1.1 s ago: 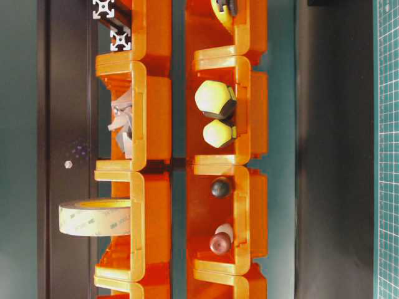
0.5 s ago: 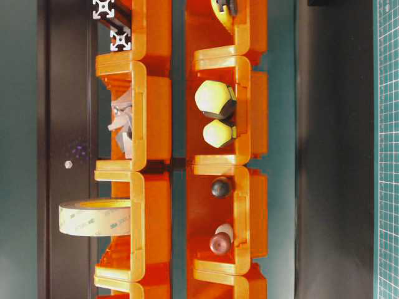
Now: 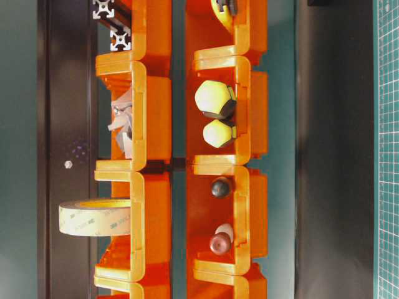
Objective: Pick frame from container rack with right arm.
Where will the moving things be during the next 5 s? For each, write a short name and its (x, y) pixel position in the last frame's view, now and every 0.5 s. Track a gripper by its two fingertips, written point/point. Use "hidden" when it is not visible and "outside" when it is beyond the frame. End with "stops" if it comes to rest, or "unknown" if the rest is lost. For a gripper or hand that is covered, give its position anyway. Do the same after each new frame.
black aluminium extrusion frame: (121, 21) (121, 21) (121, 21) (121, 21) (121, 21) (121, 21) (121, 21) (121, 21) (114, 14) (76, 22) (37, 50)
black gripper: outside outside outside outside outside (60, 26)/(125, 21) (80, 28)/(142, 16) (99, 32)/(148, 18) (92, 23)/(129, 8) (84, 16)/(115, 0) outside

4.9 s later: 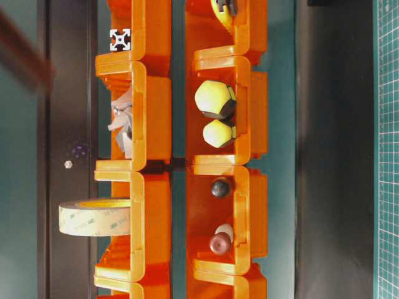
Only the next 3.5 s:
black aluminium extrusion frame: (14, 47) (129, 63) (296, 131) (356, 168) (387, 195) (393, 190) hidden hidden
black gripper: outside outside (292, 123)/(343, 103) (325, 158)/(368, 136) (367, 202)/(398, 176) (375, 196)/(398, 169) (377, 201)/(398, 150) (392, 152)/(398, 94)

